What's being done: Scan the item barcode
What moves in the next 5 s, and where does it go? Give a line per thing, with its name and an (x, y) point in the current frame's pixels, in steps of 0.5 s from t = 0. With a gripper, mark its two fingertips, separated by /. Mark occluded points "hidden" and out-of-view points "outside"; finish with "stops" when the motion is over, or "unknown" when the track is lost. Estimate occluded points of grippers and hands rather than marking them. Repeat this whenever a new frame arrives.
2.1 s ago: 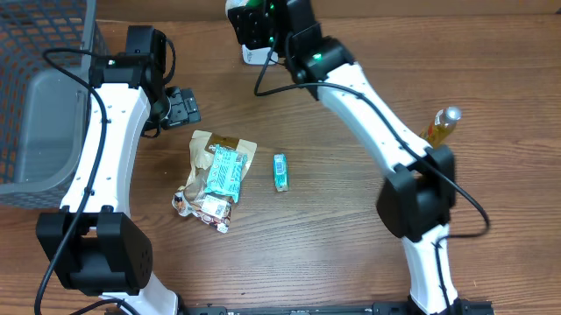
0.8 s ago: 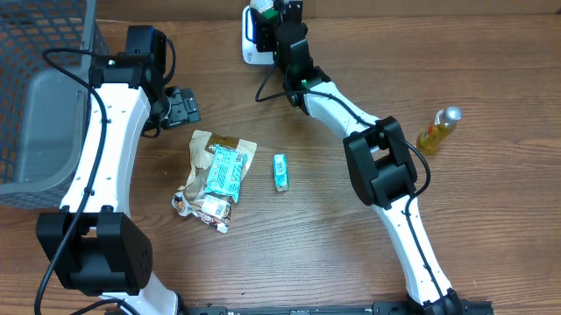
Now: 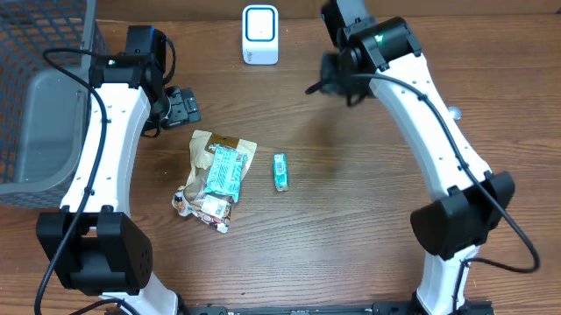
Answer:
white jar with green lid: hidden (358, 136) (358, 144) (360, 143) (366, 145) (371, 150) (378, 156) (380, 158) (380, 158) (379, 159) (388, 160)
robot's right gripper: (332, 87)/(359, 90) (347, 135)/(372, 139) (348, 142)/(372, 146) (349, 140)/(373, 144) (356, 144)/(381, 147) (361, 151)/(385, 154) (366, 154)/(403, 161) (361, 143)/(400, 151) (357, 129)/(396, 132) (351, 139)/(352, 140) (367, 157)/(369, 158)

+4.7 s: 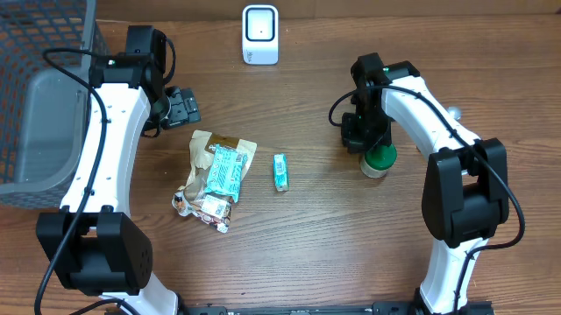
white jar with green lid: (379, 159) (394, 161) stops
small teal tissue pack: (280, 172) (280, 172) (279, 173) (278, 173) (277, 173) (264, 176) stops
robot's right gripper: (352, 151)/(354, 151) (374, 156)/(379, 156) (346, 146)/(352, 147) (307, 147)/(318, 147) (282, 156)/(297, 156) (281, 156)/(296, 155) (268, 166)/(283, 165) (269, 173)/(284, 173) (268, 175)/(283, 175) (269, 177)/(282, 178) (274, 180)/(274, 180)

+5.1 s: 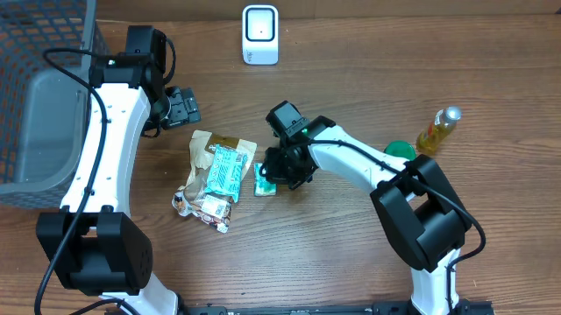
small teal tissue pack: (266, 179) (262, 183) (268, 184) (274, 186) (276, 186) (276, 186) (276, 187) (274, 189) (273, 190) (272, 188) (270, 185)

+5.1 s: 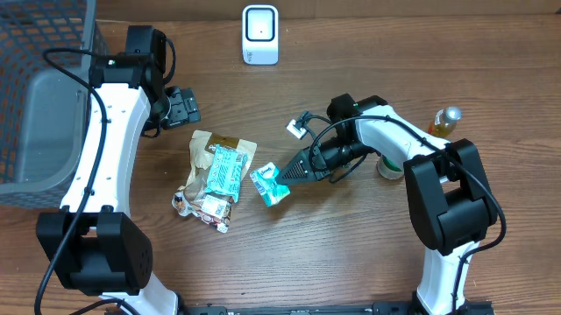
small teal tissue pack: (270, 184) (275, 164) (278, 123) (262, 57) (253, 20) (253, 74) (240, 85) hidden hidden hidden (276, 129)
robot's right gripper: (278, 180)/(278, 180) (286, 163)/(286, 163) (299, 111)/(299, 111) (290, 34)/(290, 34) (264, 11)/(264, 11) (260, 12)/(262, 12) (247, 81)/(261, 77) (221, 82)/(237, 76) (231, 93)/(245, 87) (268, 125)/(279, 121) (276, 126)/(276, 126)

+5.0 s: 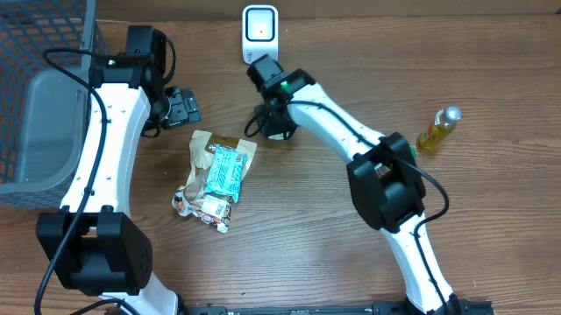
small teal tissue pack: (276, 129) (269, 40) (261, 26) (267, 33) (294, 72) (321, 111) (362, 142) (363, 139) (369, 140) (373, 140) (373, 140)
robot's right gripper: (276, 126)/(276, 126) (271, 44)/(271, 44) (256, 24)/(256, 24) (264, 25)/(264, 25) (275, 37)/(275, 37) (322, 107)/(322, 107) (355, 138)/(365, 139) (349, 127)/(363, 128) (335, 134)/(351, 136) (336, 142)/(351, 143) (288, 127)/(325, 131)

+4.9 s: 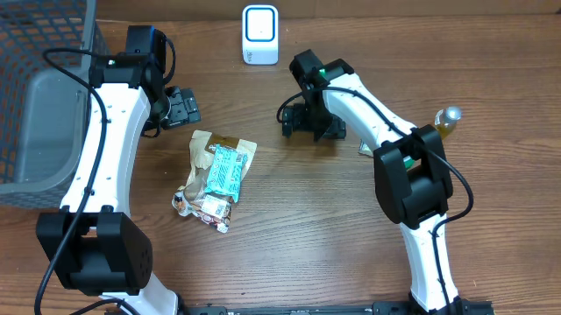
robot's right gripper: (290, 134)/(328, 137) (283, 115)/(320, 119) (283, 115)/(320, 119) (280, 121)/(316, 127) (277, 136)/(315, 144) (238, 149)/(282, 142) (233, 163)/(274, 156) (234, 175)/(274, 172) (241, 179)/(282, 178) (232, 163)/(271, 166) (232, 163)/(268, 169)

